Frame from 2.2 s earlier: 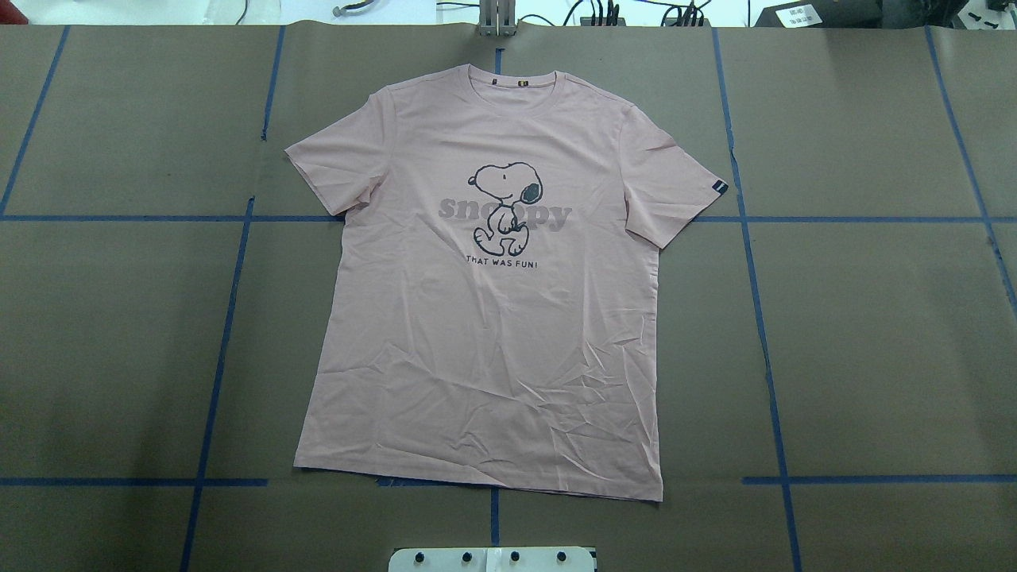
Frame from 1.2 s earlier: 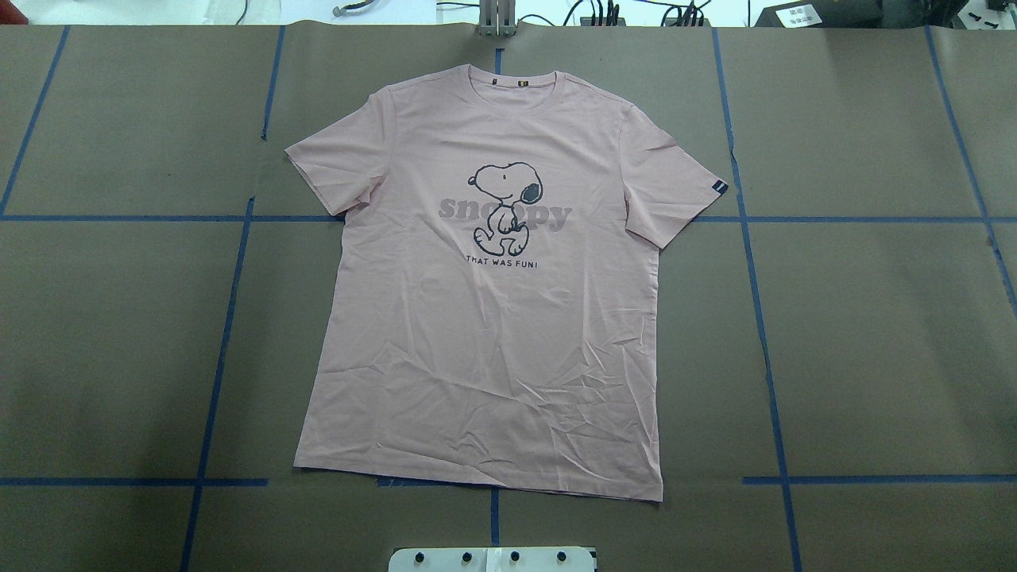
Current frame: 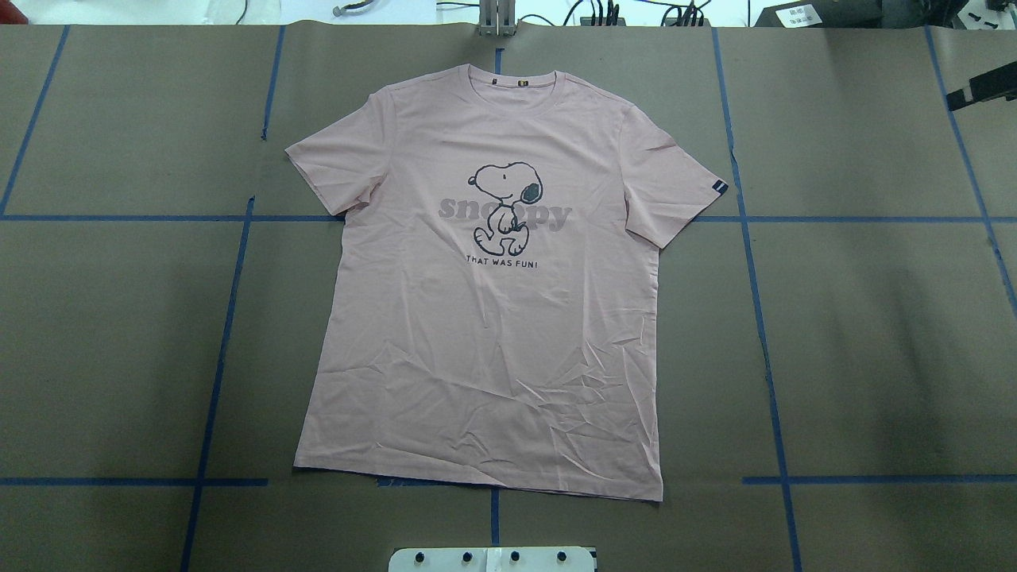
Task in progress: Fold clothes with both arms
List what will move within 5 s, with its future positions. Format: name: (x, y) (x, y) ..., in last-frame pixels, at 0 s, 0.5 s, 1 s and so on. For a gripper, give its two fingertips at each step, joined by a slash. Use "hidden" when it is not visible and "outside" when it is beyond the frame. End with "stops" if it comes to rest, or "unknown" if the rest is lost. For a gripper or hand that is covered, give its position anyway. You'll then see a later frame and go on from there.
robot's right gripper: (946, 105)/(999, 95) (762, 123)/(816, 120) (715, 148)/(753, 148) (705, 173)/(737, 172) (702, 183)/(733, 182) (702, 185)/(731, 184) (704, 185)/(730, 184) (708, 182)/(716, 182) (673, 160)/(674, 160) (599, 146)/(600, 147) (568, 145)/(593, 149)

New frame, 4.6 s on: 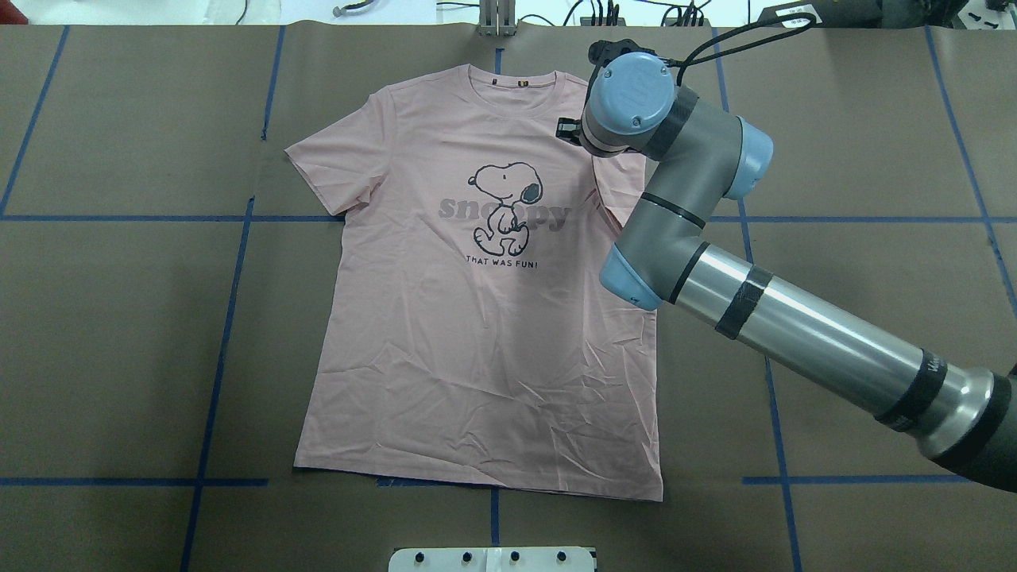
robot's left gripper: outside outside outside/(9, 108) (105, 105)/(146, 114) (215, 123)/(251, 126) (267, 142)/(299, 143) (283, 146)/(312, 147) (285, 150)/(312, 151) (303, 151)/(305, 151) (323, 136)/(323, 136) (396, 141)/(396, 141)
robot's right gripper: (591, 147)/(593, 147) (563, 141)/(595, 144) (628, 96)/(685, 98) (812, 84)/(865, 76) (890, 98)/(939, 86) stops

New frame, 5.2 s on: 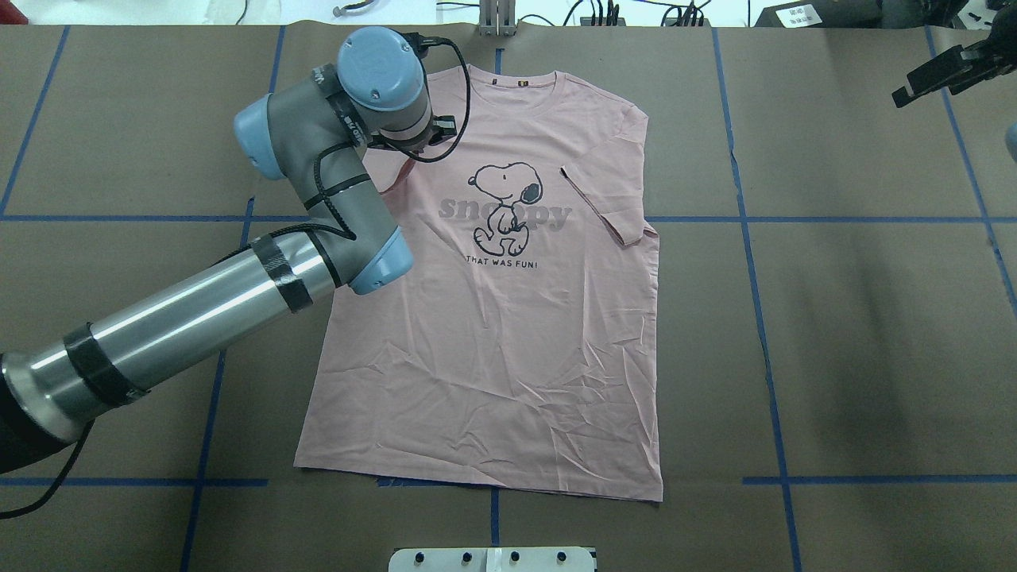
robot's left gripper: (417, 146)/(418, 146) (416, 153)/(450, 153) (366, 185)/(424, 190) (329, 261)/(388, 268) (295, 360)/(350, 364) (273, 415)/(310, 417) (287, 455)/(316, 455) (293, 459)/(312, 459) (299, 461)/(311, 461) (308, 461)/(309, 461) (314, 461)/(315, 461)
robot's right gripper: (896, 101)/(946, 89) (880, 102)/(931, 90) (779, 166)/(836, 162) (682, 329)/(746, 334) (644, 444)/(710, 454) (646, 465)/(712, 475) (644, 467)/(710, 478) (644, 468)/(710, 478) (644, 468)/(710, 478) (642, 476)/(705, 487) (642, 501)/(679, 512)

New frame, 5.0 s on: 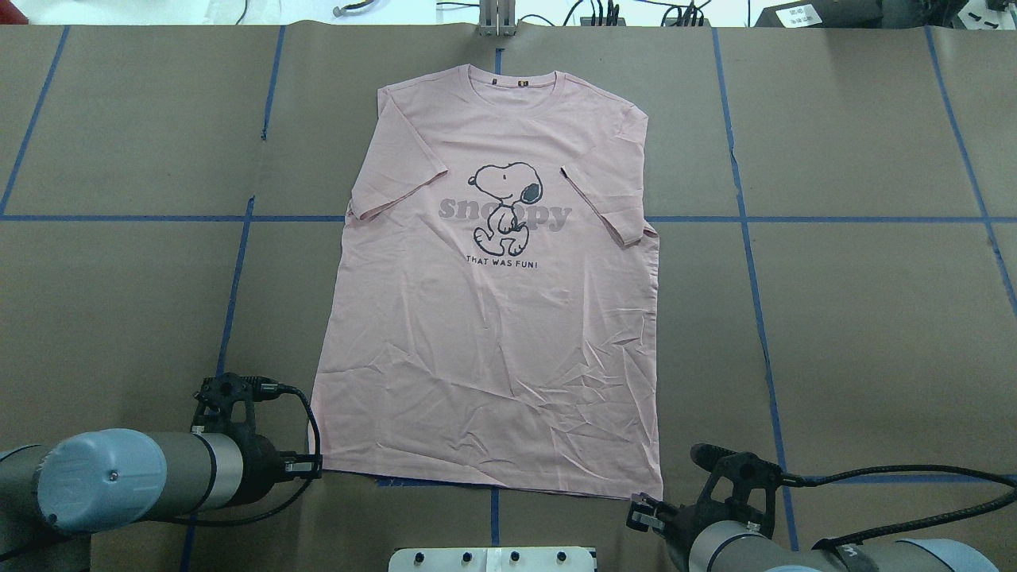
pink Snoopy T-shirt: (494, 288) (494, 288) (494, 288) (494, 288) (494, 288) (494, 288) (494, 288) (493, 301) (488, 361) (480, 387) (481, 333)
robot's left gripper: (315, 461)/(316, 461) (316, 461)/(317, 461) (317, 461)/(318, 461) (317, 461)/(318, 461) (317, 461)/(318, 461) (317, 461)/(318, 461) (317, 461)/(318, 461) (319, 461)/(320, 461) (299, 508)/(301, 508) (253, 527)/(255, 528) (303, 342)/(304, 342)
robot's right gripper: (642, 501)/(678, 512) (635, 494)/(672, 505) (640, 487)/(674, 497) (644, 483)/(675, 493) (647, 483)/(670, 490) (647, 485)/(668, 491) (650, 487)/(664, 492) (659, 486)/(659, 486) (707, 489)/(708, 489) (740, 481)/(741, 481) (668, 336)/(669, 336)

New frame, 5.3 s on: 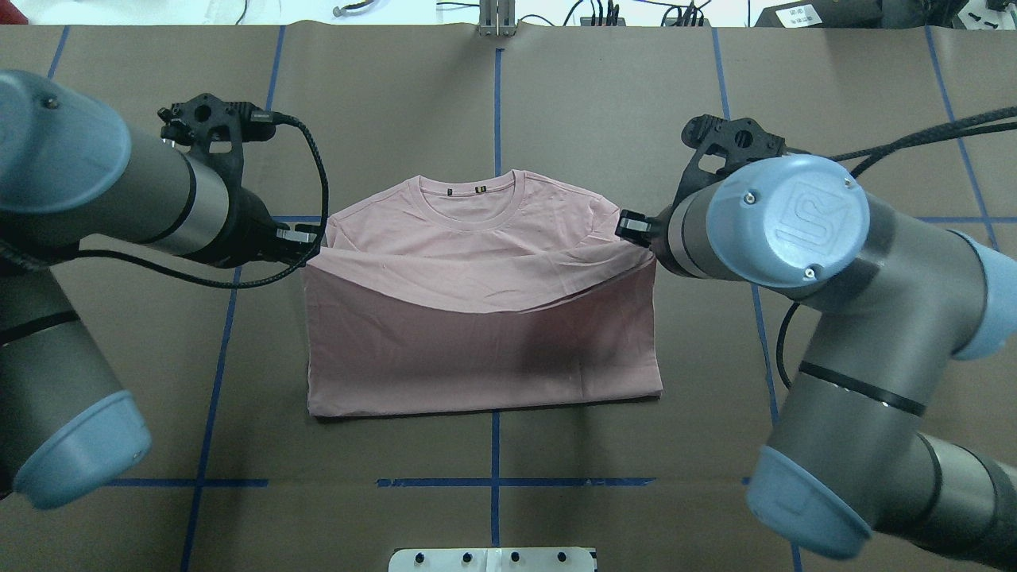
pink Snoopy T-shirt: (481, 302) (476, 293) (475, 290) (475, 288) (475, 288) (475, 288) (475, 288) (475, 288) (459, 281) (436, 271) (413, 261)
robot's left gripper: (301, 261)/(302, 261) (306, 191)/(307, 191) (314, 185)/(315, 185) (318, 196)/(320, 197) (295, 195)/(336, 200) (250, 257)/(305, 263) (281, 351)/(327, 350) (293, 371)/(335, 370) (310, 385)/(333, 385) (304, 362)/(306, 362) (231, 225)/(232, 225)
robot's right gripper: (656, 250)/(657, 250) (624, 196)/(625, 197) (613, 194)/(614, 195) (622, 189)/(623, 189) (608, 184)/(639, 190) (619, 192)/(678, 195) (624, 193)/(684, 197) stops

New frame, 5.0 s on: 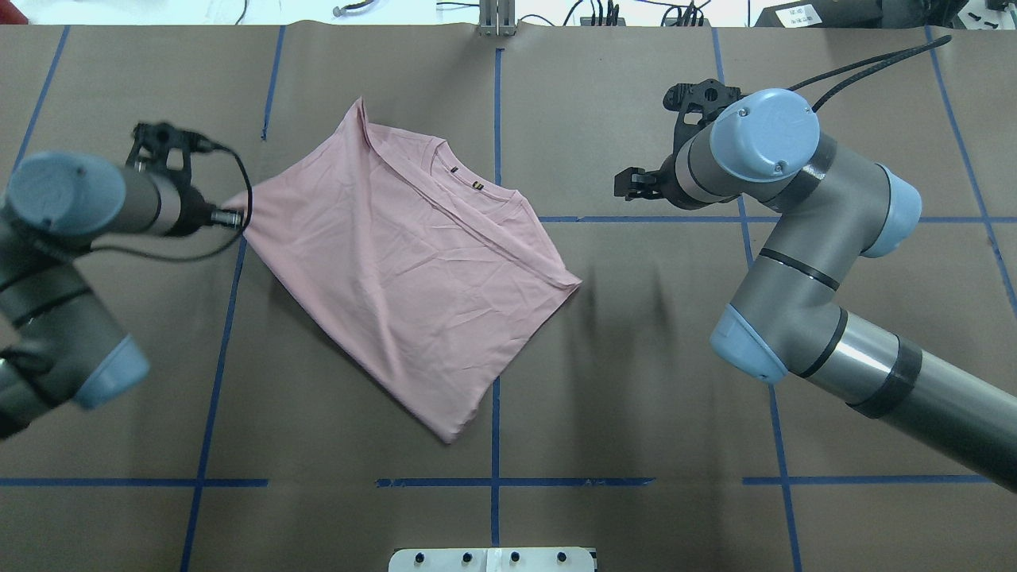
pink Snoopy T-shirt: (412, 261) (367, 223) (351, 210) (351, 210) (351, 210) (351, 210) (351, 210) (352, 210) (361, 214) (410, 245) (447, 268)
robot's left gripper: (230, 218)/(231, 218) (237, 102)/(238, 102) (203, 75)/(235, 87) (186, 77)/(237, 98) (191, 82)/(242, 101) (191, 83)/(242, 103) (191, 84)/(242, 104) (191, 85)/(243, 105) (190, 86)/(242, 106) (228, 112)/(278, 126) (279, 149)/(328, 159)
robot's right gripper: (629, 195)/(688, 198) (628, 193)/(687, 197) (563, 182)/(620, 198) (478, 196)/(530, 212) (460, 214)/(498, 225) (459, 228)/(490, 235) (458, 237)/(485, 243) (468, 241)/(478, 243) (468, 240)/(470, 240) (533, 277)/(534, 277) (582, 343)/(584, 343)

